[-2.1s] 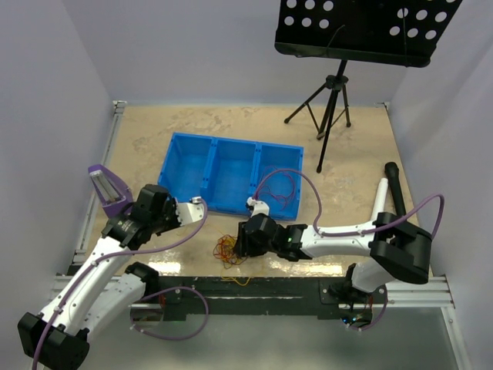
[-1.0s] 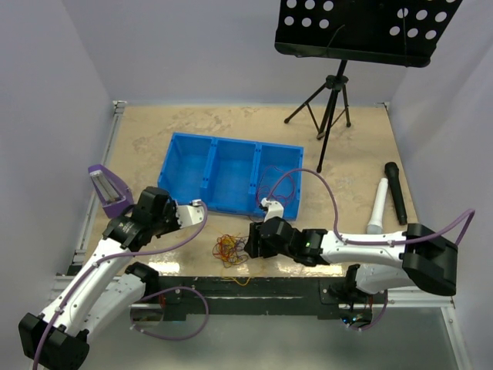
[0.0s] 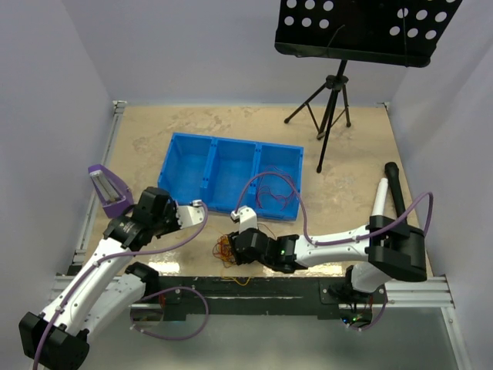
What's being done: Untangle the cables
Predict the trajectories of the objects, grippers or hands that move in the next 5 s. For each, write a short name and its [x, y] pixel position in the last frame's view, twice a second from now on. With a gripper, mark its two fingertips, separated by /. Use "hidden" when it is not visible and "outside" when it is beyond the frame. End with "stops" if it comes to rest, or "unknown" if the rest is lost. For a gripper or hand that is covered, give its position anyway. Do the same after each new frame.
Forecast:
short yellow cable: [227, 250] [231, 245] [238, 223] [249, 205] [236, 218] [194, 236] [190, 207] [183, 152] [206, 156] [194, 124] [195, 145]
long yellow cable: [230, 254] [233, 249] [254, 224] [282, 202] [316, 209] [370, 220] [354, 225] [272, 228] [290, 236] stops
dark purple cable: [233, 249] [236, 241] [263, 216] [312, 191] [369, 179] [417, 169] [372, 176] [312, 185] [309, 197] stops
dark purple cable: [229, 251] [233, 243] [254, 220] [286, 204] [321, 214] [370, 227] [354, 226] [274, 223] [291, 231] stops
red cable: [226, 250] [231, 242] [249, 223] [276, 207] [304, 213] [341, 230] [343, 228] [287, 228] [301, 232] stops
robot's left gripper: [170, 219]/[170, 219] [170, 219]/[170, 219] [167, 216]/[167, 216] [158, 223]/[158, 223] [147, 241]/[147, 241] [146, 238]/[146, 238] [166, 186]/[166, 186] [154, 116]/[154, 116] [170, 124]/[170, 124] [153, 85]/[153, 85] [166, 117]/[166, 117]
robot's right gripper: [232, 250]/[244, 244] [238, 242]/[238, 242] [272, 206]/[272, 206] [369, 165]/[369, 165] [430, 149]/[430, 149] [451, 145]/[451, 145] [367, 144]/[367, 144] [336, 152]/[336, 152] [319, 165]/[319, 165] [324, 169]/[324, 169] [322, 171]/[322, 171]

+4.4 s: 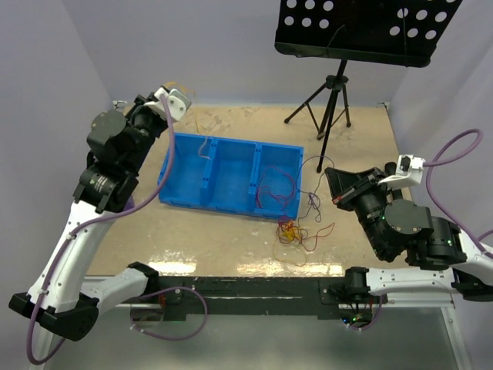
short yellow cable: [193, 120] [195, 141] [196, 162] [194, 174] stops
long yellow cable: [290, 236] [290, 236] [290, 236] [290, 236] [289, 235] [273, 232] [234, 244] [244, 248] [245, 250] [242, 253] [223, 240]
dark purple cable: [311, 194] [312, 196] [312, 197] [312, 198] [307, 197] [271, 185] [254, 188] [284, 226] [285, 224] [303, 205] [326, 182]
dark purple cable: [292, 232] [292, 232] [292, 232] [292, 232] [291, 231] [275, 228] [236, 238] [250, 247] [250, 249] [243, 249] [226, 236]
red cable: [301, 232] [301, 232] [301, 232] [301, 232] [301, 232] [289, 232] [244, 242] [253, 246] [253, 250] [249, 257] [230, 249]
robot's left gripper: [159, 93]/[159, 93] [163, 107]/[163, 107] [173, 145]/[173, 145] [183, 169]/[183, 169] [171, 133]/[192, 155] [210, 174]/[217, 203] [218, 204]/[218, 231] [235, 227]/[231, 247] [245, 234]/[241, 249] [239, 240]/[239, 240] [203, 235]/[203, 235]
robot's right gripper: [325, 168]/[325, 168] [322, 170]/[322, 170] [323, 172]/[323, 172] [322, 173]/[322, 173] [316, 174]/[316, 174] [267, 148]/[267, 148] [276, 161]/[276, 161] [296, 207]/[296, 207] [309, 199]/[309, 199] [326, 181]/[326, 181] [409, 137]/[409, 137]

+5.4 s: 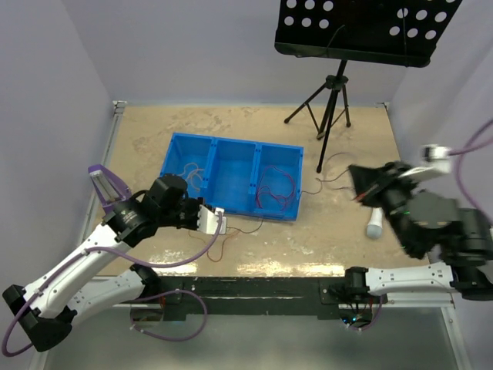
dark purple cable: [316, 187] [245, 235] [243, 234] [243, 234] [242, 237] [255, 238] [273, 215] [247, 173] [235, 138] [234, 152] [237, 170]
dark purple cable: [216, 229] [203, 234] [202, 234] [200, 235] [198, 236] [196, 240] [198, 238] [202, 234] stops
red cable: [216, 241] [204, 238] [204, 238] [202, 239] [201, 239] [200, 242] [201, 239] [202, 232] stops
robot's left gripper: [206, 211]/[206, 211] [208, 207]/[208, 208] [207, 208]/[207, 208] [205, 210]/[205, 210] [204, 210]/[204, 210] [200, 216]/[200, 216] [196, 219]/[196, 223] [194, 222]/[194, 222] stops
robot's right gripper: [349, 164]/[349, 164] [250, 222]/[267, 211] [221, 248]/[233, 236] [218, 238]/[227, 231] [231, 233]/[231, 233] [264, 218]/[264, 218] [281, 198]/[281, 198] [262, 141]/[262, 141] [238, 117]/[238, 117] [231, 115]/[231, 115] [234, 157]/[234, 157]

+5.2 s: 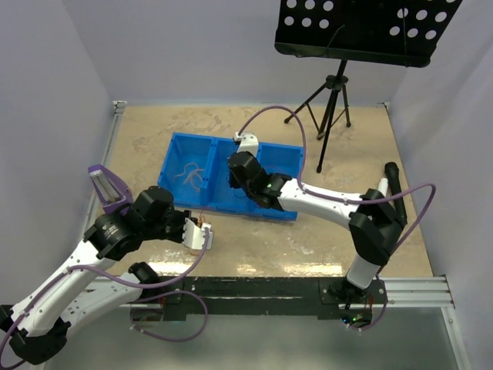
long yellow cable: [201, 229] [201, 228] [207, 218] [211, 206] [210, 208] [206, 211] [207, 213] [226, 211] [269, 196] [317, 173] [355, 155]
dark purple cable: [200, 234] [200, 234] [209, 224] [211, 215] [210, 217] [206, 219] [205, 223] [221, 222] [246, 203] [232, 200] [210, 218]
red cable: [201, 229] [200, 230] [202, 220] [200, 210] [200, 210] [200, 210] [200, 210] [201, 206] [199, 196] [195, 199] [189, 211]
robot's left gripper: [191, 220]/[191, 220] [192, 217]/[192, 217] [195, 208]/[195, 208] [196, 196]/[196, 196] [196, 198]/[196, 198] [195, 201]/[195, 201] [196, 202]/[196, 202] [196, 195]/[196, 195] [185, 178]/[185, 178] [181, 190]/[181, 190] [186, 194]/[186, 194]
robot's right gripper: [233, 171]/[233, 171] [223, 173]/[238, 172] [237, 191]/[252, 186] [232, 225]/[245, 216] [211, 227]/[224, 215] [214, 216]/[226, 208] [209, 213]/[211, 211] [233, 214]/[233, 214] [284, 201]/[284, 201] [383, 160]/[383, 160] [367, 154]/[367, 154]

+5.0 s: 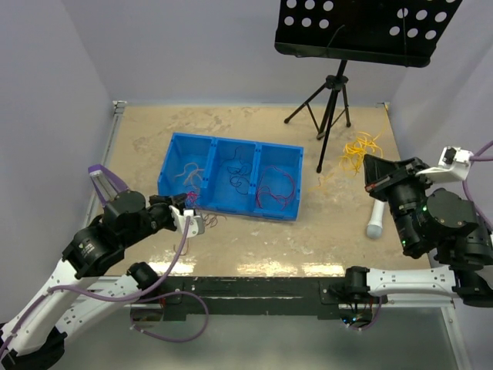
long yellow cable: [357, 153] [311, 162] [257, 218] [244, 242] [243, 247] stops
dark purple cable: [208, 220] [203, 240] [199, 227] [198, 223] [199, 223] [199, 227] [200, 222] [214, 216] [260, 189] [267, 166] [250, 153]
red cable: [189, 212] [194, 218] [190, 211] [189, 206] [189, 206] [189, 209] [189, 208] [190, 202] [191, 188] [185, 190] [175, 203]
robot's left gripper: [187, 195]/[187, 195] [193, 204]/[193, 204] [187, 195]/[187, 195] [179, 188]/[179, 188] [183, 190]/[183, 190] [182, 193]/[182, 193] [182, 193]/[182, 193] [180, 190]/[180, 190] [173, 185]/[173, 185] [169, 199]/[169, 199] [163, 187]/[163, 187]
robot's right gripper: [365, 154]/[365, 154] [318, 163]/[318, 163] [261, 221]/[261, 221] [244, 240]/[259, 232] [209, 197]/[228, 183] [198, 201]/[212, 185] [199, 194]/[201, 191] [234, 189]/[234, 189] [282, 168]/[282, 168] [336, 131]/[336, 131] [266, 135]/[266, 135]

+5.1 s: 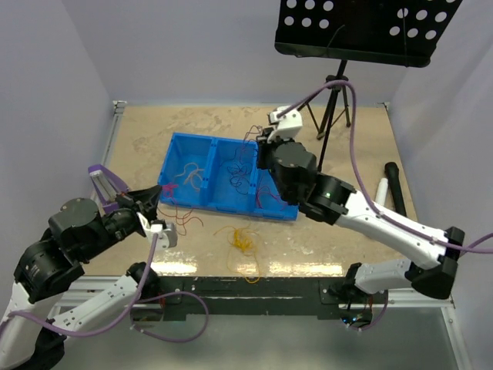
dark purple cable: [248, 151] [239, 169] [237, 181] [234, 183] stops
red cable: [174, 205] [172, 209] [177, 189] [226, 174] [272, 178] [279, 182] stops
robot's left gripper: [163, 186]/[163, 186] [157, 183]/[157, 183] [154, 166]/[154, 166] [218, 127]/[220, 129] [274, 113]/[274, 114] [268, 154]/[269, 167] [235, 228]/[230, 235] [239, 229]/[236, 232] [242, 226]/[239, 229] [239, 232]/[234, 235] [240, 233]/[240, 233]
robot's right gripper: [260, 135]/[260, 135] [243, 148]/[243, 148] [229, 160]/[245, 157] [294, 119]/[312, 124] [318, 140]/[335, 146] [307, 151]/[326, 155] [298, 160]/[316, 163] [296, 163]/[314, 166] stops

